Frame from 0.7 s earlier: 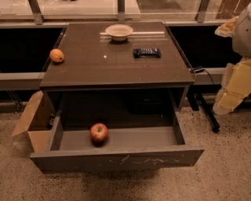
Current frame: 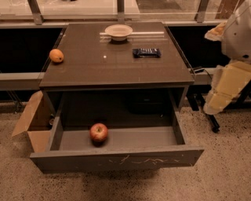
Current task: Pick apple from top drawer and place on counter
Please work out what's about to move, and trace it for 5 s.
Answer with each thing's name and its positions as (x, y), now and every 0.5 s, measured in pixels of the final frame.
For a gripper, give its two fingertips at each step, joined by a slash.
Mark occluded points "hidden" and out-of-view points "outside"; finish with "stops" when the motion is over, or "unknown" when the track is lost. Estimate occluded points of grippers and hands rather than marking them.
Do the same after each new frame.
robot gripper: (207, 112)/(205, 36) (183, 117)/(182, 47) (158, 121)/(158, 58) (138, 126)/(139, 70) (127, 133)/(132, 84) (117, 139)/(124, 98) (107, 141)/(117, 104) (99, 143)/(110, 106) (93, 144)/(102, 112) (90, 144)/(97, 119) (94, 143)/(98, 125)

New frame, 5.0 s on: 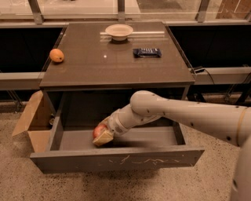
red apple: (102, 133) (112, 119) (114, 111) (111, 100) (106, 77) (99, 56) (97, 52) (100, 54) (102, 55) (102, 56) (100, 58)
robot gripper: (94, 143)/(98, 125) (103, 130)/(107, 110) (105, 122)/(109, 100) (102, 111)/(106, 89) (96, 87)/(100, 66) (89, 66)/(95, 46) (87, 59)/(94, 42) (90, 59)/(96, 44) (91, 59)/(98, 45) (92, 61)/(102, 44) (93, 66)/(112, 39)

